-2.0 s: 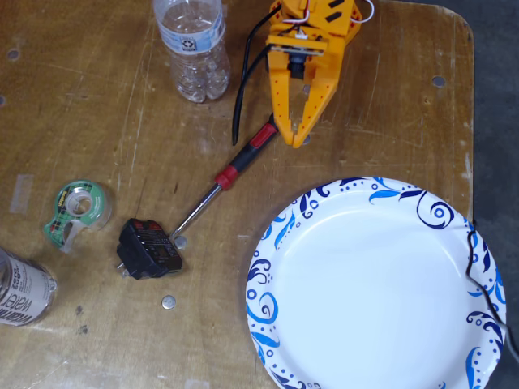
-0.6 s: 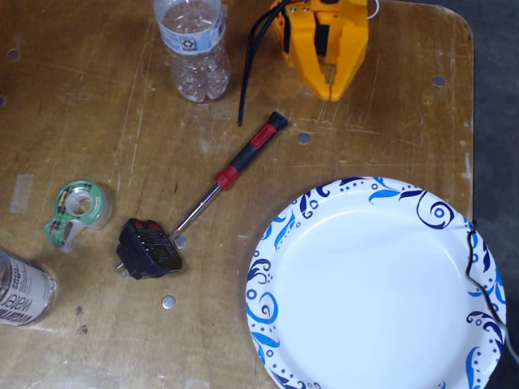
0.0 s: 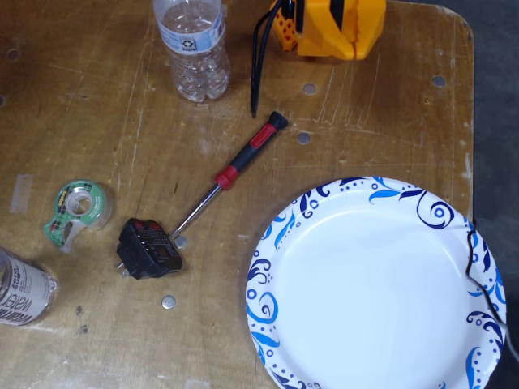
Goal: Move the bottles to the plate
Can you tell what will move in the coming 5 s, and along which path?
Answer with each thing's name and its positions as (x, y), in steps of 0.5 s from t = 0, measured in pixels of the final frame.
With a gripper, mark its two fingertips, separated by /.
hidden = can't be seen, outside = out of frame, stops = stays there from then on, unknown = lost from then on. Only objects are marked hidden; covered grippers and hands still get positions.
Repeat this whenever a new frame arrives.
gripper: (351, 51)/(350, 51) (343, 70)/(342, 70) (339, 70)/(338, 71) (328, 69)/(327, 70) (310, 73)/(283, 76) (300, 94)/(270, 97) (272, 101)/(244, 101) (276, 61)/(248, 62) outside outside outside

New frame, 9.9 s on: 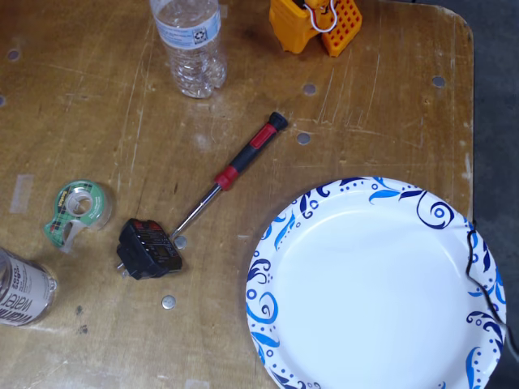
clear water bottle with blue label: (190, 40) (190, 40) (192, 42) (207, 60) (237, 96) (285, 138) (359, 188) (420, 230) stops
gripper: outside outside outside outside outside (343, 158)/(323, 161) (517, 235)/(497, 242) (482, 252)/(464, 256) (488, 250)/(455, 260) (517, 224)/(432, 257) (399, 132)/(303, 163)

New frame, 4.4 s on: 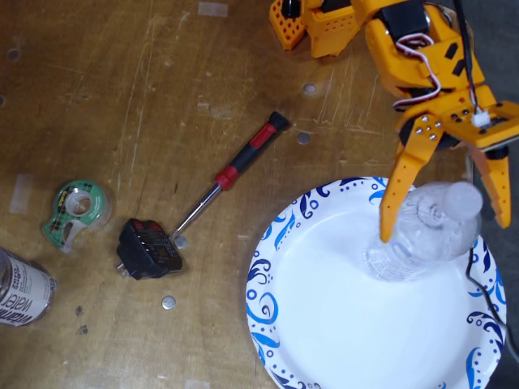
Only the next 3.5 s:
gripper: (506, 236)/(426, 264) (483, 145)/(388, 188) (139, 131)/(74, 123) outside outside outside outside outside

